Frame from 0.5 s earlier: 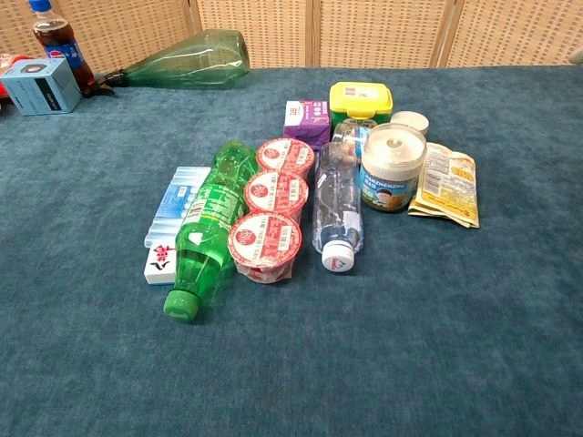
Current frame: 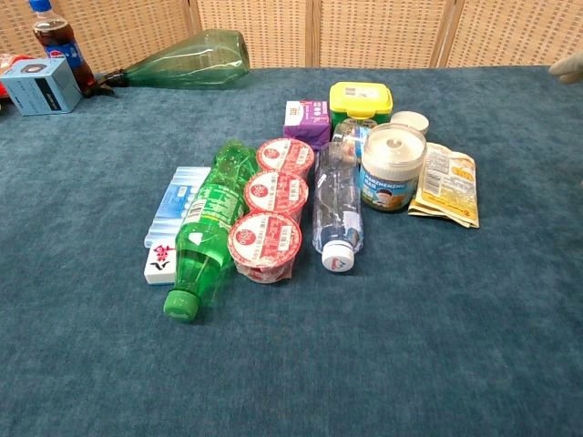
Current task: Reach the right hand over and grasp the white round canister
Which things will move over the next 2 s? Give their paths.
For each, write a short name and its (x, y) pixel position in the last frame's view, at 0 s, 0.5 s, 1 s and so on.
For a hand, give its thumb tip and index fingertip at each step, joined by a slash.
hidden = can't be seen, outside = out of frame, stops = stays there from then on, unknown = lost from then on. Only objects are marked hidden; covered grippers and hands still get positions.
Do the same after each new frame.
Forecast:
white round canister with blue label: (392, 168) (392, 168) (392, 168) (393, 172) (397, 184)
five-fingered robot hand: (581, 168)/(549, 70) (487, 190)/(450, 92) (427, 196)/(390, 106) (404, 200)/(373, 123) (394, 195)/(374, 148)

